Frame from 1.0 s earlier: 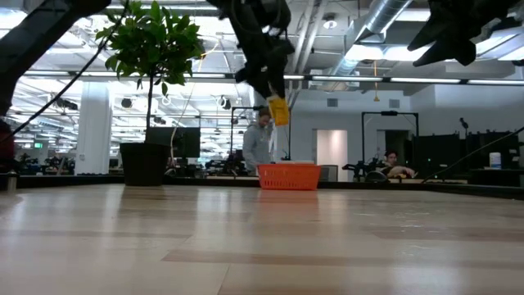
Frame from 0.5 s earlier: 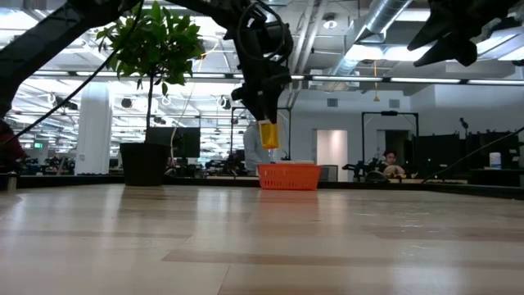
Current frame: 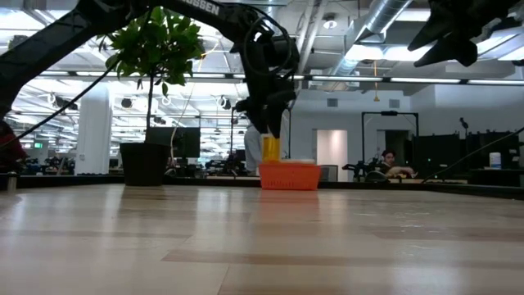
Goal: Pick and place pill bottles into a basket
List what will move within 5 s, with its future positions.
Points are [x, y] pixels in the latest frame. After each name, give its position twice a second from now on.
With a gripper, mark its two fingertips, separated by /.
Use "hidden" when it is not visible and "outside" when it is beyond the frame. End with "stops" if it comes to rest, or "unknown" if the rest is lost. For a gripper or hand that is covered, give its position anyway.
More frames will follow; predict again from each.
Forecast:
amber pill bottle: [271, 147] [272, 148] [271, 158] hidden hidden hidden hidden hidden hidden hidden hidden
robot's left gripper: [267, 139]/[276, 139] [268, 139]/[277, 140] [267, 145]/[277, 147] [266, 145]/[276, 147] [262, 69]/[274, 66] [236, 18]/[250, 9] [196, 73]/[208, 56] [152, 121]/[164, 103] [123, 164]/[133, 148] [104, 184]/[103, 170] [103, 184]/[102, 170]
robot's right gripper: [408, 52]/[413, 66] [408, 52]/[414, 66] [409, 53]/[414, 66] [409, 53]/[414, 66] [409, 48]/[412, 63] [428, 7]/[421, 28] [496, 23]/[490, 42] [472, 55]/[470, 69] [474, 60]/[473, 75] stops

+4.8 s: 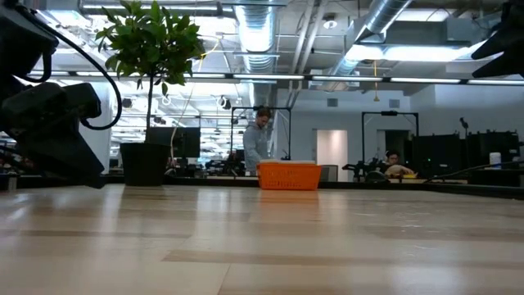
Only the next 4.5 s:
robot's left gripper: [103, 184]/[102, 170] [118, 157]/[118, 135] [133, 92]/[128, 57] [132, 76]/[125, 40] stops

